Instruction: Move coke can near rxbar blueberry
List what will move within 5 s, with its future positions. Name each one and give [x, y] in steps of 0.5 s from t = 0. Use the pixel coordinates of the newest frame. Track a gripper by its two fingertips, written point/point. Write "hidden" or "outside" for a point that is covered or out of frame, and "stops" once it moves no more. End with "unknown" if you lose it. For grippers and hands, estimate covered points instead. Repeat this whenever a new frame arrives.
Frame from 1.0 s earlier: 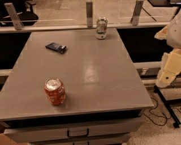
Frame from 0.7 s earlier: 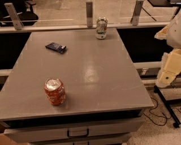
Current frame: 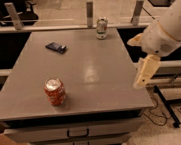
red coke can: [55, 92] [55, 92] [55, 92] [55, 92] [55, 92] [55, 92] [55, 90] [65, 77] [76, 61] [76, 58] [79, 49]
white gripper with yellow fingers: [128, 43]/[136, 87] [102, 52]/[112, 93] [86, 60]/[96, 100] [75, 67]/[83, 106] [64, 69]/[70, 109] [54, 76]/[55, 103] [53, 77]/[50, 97] [63, 64]/[59, 82] [74, 49]/[70, 66] [74, 45]/[70, 63] [77, 37]/[74, 54]

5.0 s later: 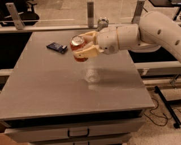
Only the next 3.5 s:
red coke can: [79, 49] [78, 40] [76, 37] [75, 39] [73, 41] stops
white gripper with yellow fingers: [77, 37]/[74, 54] [77, 28]/[73, 44] [76, 27]/[71, 40] [75, 29]/[70, 42] [73, 32]/[68, 44] [71, 32]/[64, 48] [77, 29]/[66, 52] [83, 27]/[70, 54]

